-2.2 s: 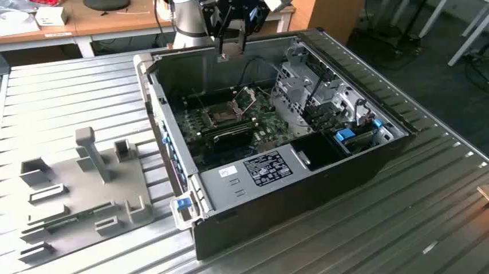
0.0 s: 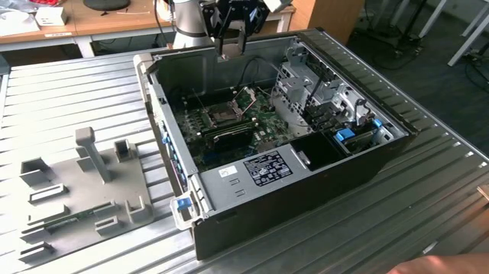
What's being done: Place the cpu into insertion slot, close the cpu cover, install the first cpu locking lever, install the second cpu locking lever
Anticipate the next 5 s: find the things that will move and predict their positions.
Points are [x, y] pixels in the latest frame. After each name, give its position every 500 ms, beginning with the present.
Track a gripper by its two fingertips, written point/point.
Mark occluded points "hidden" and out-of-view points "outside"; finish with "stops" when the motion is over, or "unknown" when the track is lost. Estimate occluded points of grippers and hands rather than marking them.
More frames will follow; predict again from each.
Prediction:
silver square CPU: [231, 51] [231, 52] [231, 53] [231, 55] [230, 56] [230, 56] [230, 57] stops

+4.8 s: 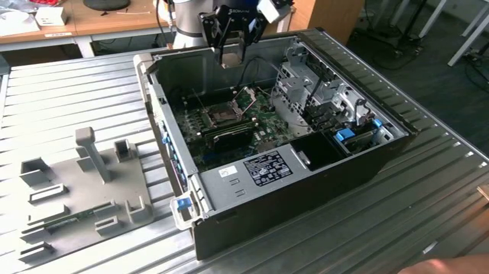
silver square CPU: [231, 60] [231, 62] [231, 63] [231, 64] [231, 65] [231, 67] stops
gripper: [239, 61]/[220, 64] [239, 63]/[220, 66] [239, 65]/[221, 68] [239, 66]/[221, 69] [239, 66]/[221, 69] [239, 68]/[221, 71] stops

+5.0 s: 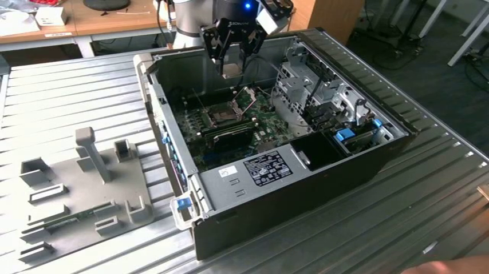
silver square CPU: [231, 70] [231, 71] [231, 72] [231, 74] [232, 75] [232, 75] [232, 76] [232, 78] [231, 79] stops
gripper: [239, 71]/[221, 74] [239, 71]/[221, 74] [239, 73]/[221, 76] [239, 74]/[221, 77] [239, 75]/[221, 78] [239, 75]/[221, 78] [239, 75]/[222, 79] [239, 77]/[222, 80] [239, 79]/[221, 83] stops

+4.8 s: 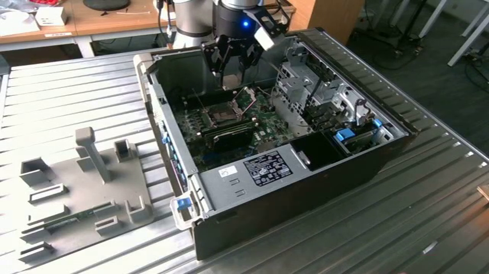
silver square CPU: [231, 81] [231, 82] [230, 83] [230, 85] [229, 87] [228, 88] [228, 89] stops
gripper: [238, 81]/[221, 85] [238, 82]/[221, 85] [238, 82]/[221, 86] [237, 84]/[220, 88] [236, 87]/[220, 91] [236, 87]/[220, 91] [235, 87]/[219, 90] [235, 88]/[219, 92] stops

